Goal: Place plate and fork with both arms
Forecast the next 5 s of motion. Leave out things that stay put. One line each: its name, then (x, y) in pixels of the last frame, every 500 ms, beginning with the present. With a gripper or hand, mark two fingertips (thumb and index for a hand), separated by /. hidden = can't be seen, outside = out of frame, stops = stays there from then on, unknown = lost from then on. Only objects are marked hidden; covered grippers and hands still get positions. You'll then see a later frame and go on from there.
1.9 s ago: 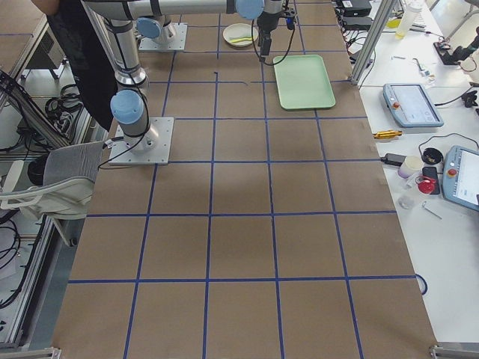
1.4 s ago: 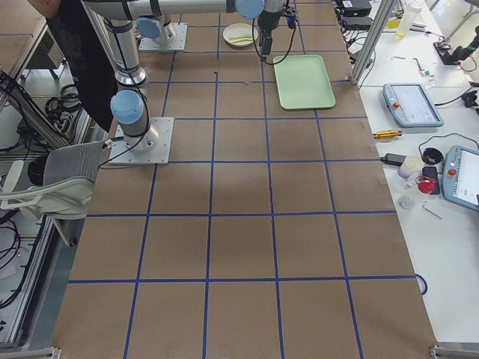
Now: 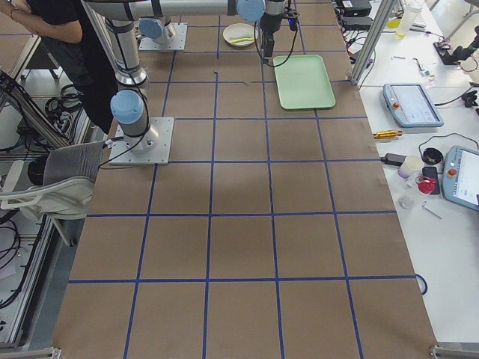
white round plate: (240, 34) (240, 34) (240, 34) (240, 34) (240, 34) (240, 34) (240, 34) (246, 34) (263, 33) (279, 36) (288, 53)
yellow plastic fork: (242, 40) (242, 40) (242, 40) (242, 40) (242, 40) (242, 40) (242, 40) (248, 39) (264, 39) (280, 41) (288, 59)
pale green spoon: (239, 37) (239, 37) (239, 37) (239, 37) (239, 37) (239, 37) (239, 37) (246, 36) (262, 36) (277, 38) (286, 56)
person's left hand: (1, 2)/(0, 7) outside outside outside outside outside outside (3, 9)/(1, 23) (1, 12)/(0, 26) (0, 14)/(0, 28) (0, 16)/(0, 28)
robot's left gripper: outside outside outside/(256, 0) outside/(254, 3) (239, 11)/(244, 17) (233, 22)/(236, 27) (233, 26)/(234, 28) (239, 22)/(239, 23) (254, 16)/(254, 16) (276, 28)/(276, 28) (293, 52)/(294, 52)

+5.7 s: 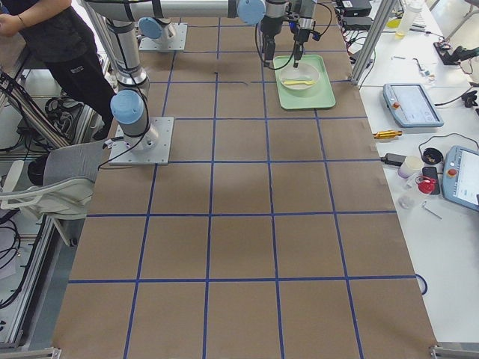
person's left hand: (0, 19)/(0, 29) outside outside outside outside (6, 144)/(15, 151) (9, 148)/(16, 154) (6, 137)/(12, 146) (4, 124)/(6, 137) (2, 117)/(3, 132) outside
robot's left gripper: (294, 66)/(294, 66) (298, 60)/(299, 62) (293, 26)/(295, 33) (283, 8)/(283, 15) (279, 10)/(279, 17) stops
robot's right gripper: (264, 54)/(266, 67) (273, 55)/(275, 69) (292, 63)/(293, 77) (302, 72)/(302, 82) (304, 79)/(303, 86) (301, 80)/(301, 87) stops

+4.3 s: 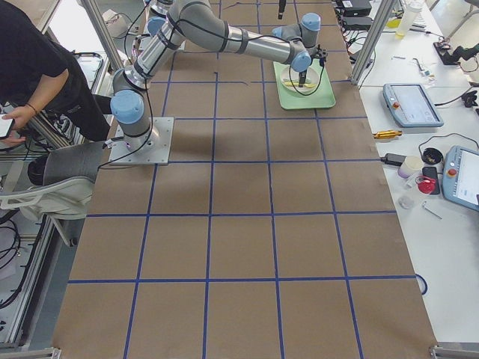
yellow plastic fork: (299, 85) (299, 85) (299, 85) (300, 82) (301, 79) (302, 86) (303, 94) (304, 102) stops
person's left hand: (2, 117)/(3, 132) outside outside outside (39, 40)/(49, 40) (39, 43)/(49, 43) (39, 47)/(49, 47) (40, 50)/(49, 51) stops
robot's left gripper: (279, 11)/(279, 18) (279, 11)/(279, 18) (279, 13)/(279, 20) (279, 14)/(279, 22) (279, 14)/(279, 21) (279, 14)/(279, 22) (279, 15)/(279, 22) (280, 14)/(280, 21) (279, 8)/(279, 17) (265, 2)/(266, 13) outside/(260, 6)
robot's right gripper: (301, 79)/(300, 87) (300, 81)/(299, 88) (299, 83)/(299, 90) (299, 85)/(299, 87) (302, 78)/(301, 80) (306, 90)/(306, 92) (303, 98)/(304, 101) (303, 96)/(304, 102) (296, 80)/(299, 94) (271, 64)/(273, 78) (258, 52)/(259, 66)

